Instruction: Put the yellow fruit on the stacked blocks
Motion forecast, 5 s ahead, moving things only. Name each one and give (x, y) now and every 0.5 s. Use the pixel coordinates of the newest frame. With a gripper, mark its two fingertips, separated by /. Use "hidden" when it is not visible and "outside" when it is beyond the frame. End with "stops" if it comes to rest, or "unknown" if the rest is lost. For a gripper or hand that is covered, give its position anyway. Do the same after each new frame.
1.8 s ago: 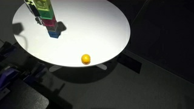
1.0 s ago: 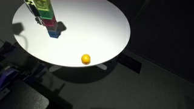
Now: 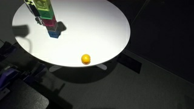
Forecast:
gripper: outside outside outside outside outside outside outside outside outside (60, 18)/outside (70, 27)/(55, 11)

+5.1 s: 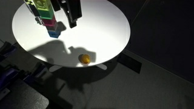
gripper: (73, 26)/(58, 11) (82, 23)/(68, 11) (89, 30)/(75, 19) (94, 32)/(81, 22) (95, 32)/(82, 22) (93, 36)/(81, 26) (94, 44)/(82, 34) (94, 52)/(83, 42) (92, 56)/(81, 46) (90, 58)/(80, 48) (91, 60)/(81, 51)

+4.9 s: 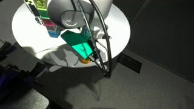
yellow round fruit: (86, 59) hidden hidden hidden hidden (89, 53) (88, 48) (84, 41) (79, 32) (76, 27) (75, 26)
gripper: (91, 59)/(80, 50) (91, 61)/(81, 52) (91, 62)/(81, 53) (89, 61)/(83, 55) (91, 60)/(84, 54) (93, 55)/(86, 49) (93, 50)/(85, 44) (89, 44)/(80, 37) (84, 34)/(74, 28) (81, 28)/(70, 22) (81, 28)/(70, 22)

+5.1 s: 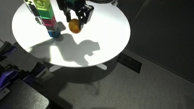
yellow round fruit: (75, 26) (75, 25) (76, 20) (76, 13) (75, 5) hidden hidden hidden hidden hidden hidden
gripper: (81, 28)/(70, 22) (81, 27)/(70, 21) (81, 22)/(70, 16) (82, 15)/(70, 9) (82, 6)/(68, 0) outside outside outside outside outside outside

